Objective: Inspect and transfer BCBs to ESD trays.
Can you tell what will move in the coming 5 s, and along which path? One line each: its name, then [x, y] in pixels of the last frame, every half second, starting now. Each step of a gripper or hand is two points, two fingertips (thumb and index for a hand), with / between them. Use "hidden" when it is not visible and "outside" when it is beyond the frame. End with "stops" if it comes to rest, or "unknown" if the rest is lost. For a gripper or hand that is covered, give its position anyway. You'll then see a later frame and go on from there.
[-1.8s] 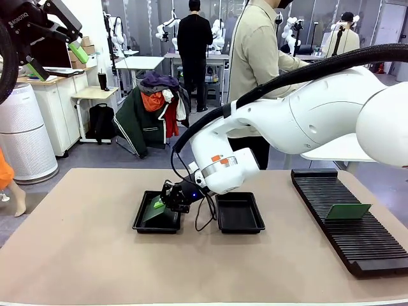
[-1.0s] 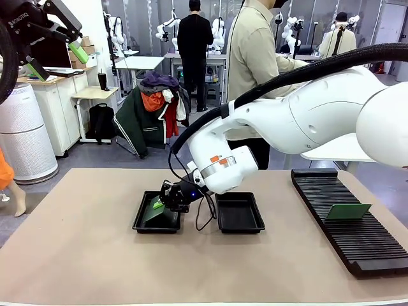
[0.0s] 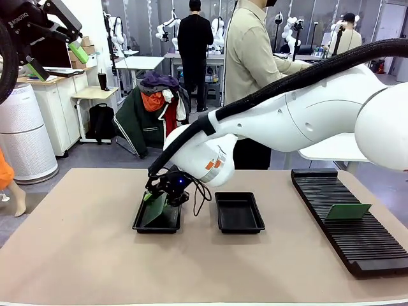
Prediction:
robot's left gripper: [85, 61]/[49, 77] [85, 61]/[49, 77] [85, 61]/[49, 77] [85, 61]/[49, 77] [85, 61]/[49, 77] [85, 61]/[49, 77] [85, 61]/[49, 77] [90, 69]/[55, 84] [114, 102]/[81, 112] [134, 132]/[103, 139] [147, 158]/[118, 163]
robot's right gripper: [165, 208]/[145, 195] [178, 198]/[152, 189] [189, 187]/[161, 181] [193, 186]/[165, 182] [193, 187]/[164, 182] [193, 187]/[164, 182] [193, 187]/[164, 182] [193, 184]/[165, 178] [202, 180]/[175, 169] [208, 180]/[183, 164] [209, 179]/[184, 163]

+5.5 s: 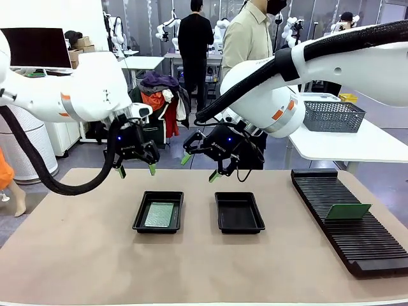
human hand: outside outside [323, 106]/[327, 108] [326, 115]/[329, 119] [329, 108]/[332, 112] [336, 96]/[337, 102] outside outside outside [312, 91]/[311, 96] [308, 91]/[307, 95]
robot's left gripper: [152, 174]/[125, 176] [156, 189]/[130, 191] [158, 204]/[132, 206] [158, 208]/[132, 211] [157, 209]/[133, 211] [151, 209]/[133, 210] [146, 211]/[135, 211] [143, 213]/[139, 213] [142, 213]/[141, 213] [142, 213]/[141, 213] [142, 209]/[141, 209]

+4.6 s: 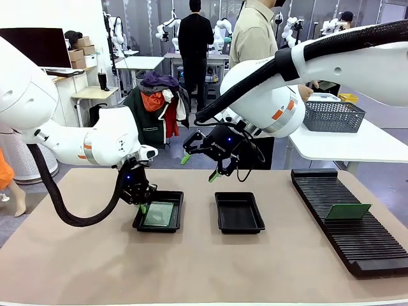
green circuit board: [159, 214] [156, 209] [135, 208] [105, 211] [84, 214] [84, 217] [84, 219] stops
black plastic tray: [159, 212] [156, 207] [135, 206] [103, 208] [80, 211] [80, 214] [80, 215] stops
human hand: [312, 91]/[311, 96] [307, 91]/[306, 95] [316, 87]/[317, 90] [325, 83]/[327, 87] [328, 82]/[330, 86] [327, 82]/[329, 86] [326, 84]/[328, 88] [325, 86]/[327, 91] [328, 84]/[331, 88] [327, 82]/[329, 86] [326, 82]/[328, 85]
robot's left gripper: [143, 212]/[142, 212] [141, 208]/[140, 209] [122, 207]/[121, 207] [88, 210]/[87, 211] [66, 213]/[65, 213] [64, 217]/[63, 217] [65, 218]/[65, 218] [68, 217]/[61, 219] [66, 209]/[45, 212] [63, 202]/[33, 204] [56, 187]/[24, 187]

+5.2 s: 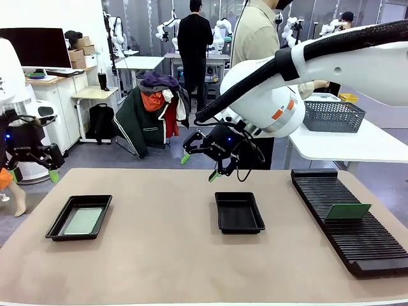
human hand: [326, 82]/[328, 85] [324, 81]/[326, 84] [315, 83]/[317, 86] [302, 96]/[302, 100] [281, 126]/[279, 131] [266, 143]/[262, 149] [256, 146]/[253, 152] [251, 141]/[248, 147] [245, 140]/[242, 146] [259, 143]/[256, 149] [269, 146]/[266, 152]
robot's right gripper: [208, 179]/[184, 163] [208, 179]/[184, 163] [208, 179]/[184, 163] [208, 179]/[184, 163] [208, 179]/[184, 163] [219, 173]/[193, 157] [288, 151]/[259, 142] [364, 134]/[345, 138] [405, 130]/outside outside outside

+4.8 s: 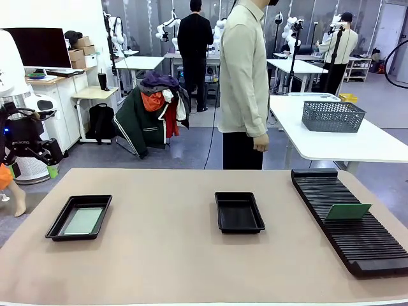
human hand: [268, 145]/[266, 151] [269, 148]/[267, 154] [271, 148]/[267, 156] [276, 140]/[268, 156] [272, 138]/[267, 147] [268, 137]/[265, 142] [266, 136]/[262, 142] [264, 137]/[260, 142] [263, 138]/[259, 143] [263, 139]/[258, 147] [261, 141]/[256, 150]
robot's right gripper: outside outside outside [394, 140]/outside [380, 159]/[402, 183] [366, 176]/[385, 199] [356, 189]/[373, 212] [348, 198]/[363, 220] [344, 203]/[359, 224] stops

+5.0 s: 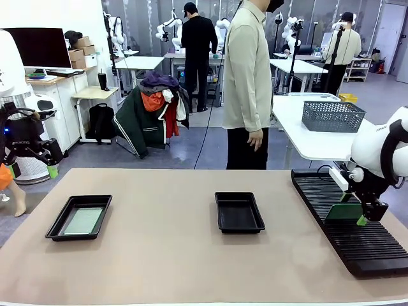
green circuit board: [348, 212] [348, 212] [348, 212] [348, 212] [348, 212] [348, 212] [348, 212] [349, 208] [354, 198] [384, 164] [404, 138]
human hand: [261, 141]/[256, 150] [261, 142]/[256, 148] [261, 141]/[255, 147] [260, 140]/[255, 146] [261, 140]/[256, 146] [266, 142]/[261, 148] [264, 147]/[259, 152] [266, 152]/[261, 158] [271, 157]/[266, 164] [273, 148]/[269, 161] [273, 141]/[267, 159]
robot's right gripper: [344, 203]/[359, 224] [344, 204]/[357, 222] [346, 206]/[356, 221] [346, 207]/[354, 219] [348, 208]/[354, 217] [350, 210]/[353, 215] [352, 213]/[353, 214] [352, 211]/[353, 212] [359, 197]/[360, 198] [392, 160]/[392, 161] outside

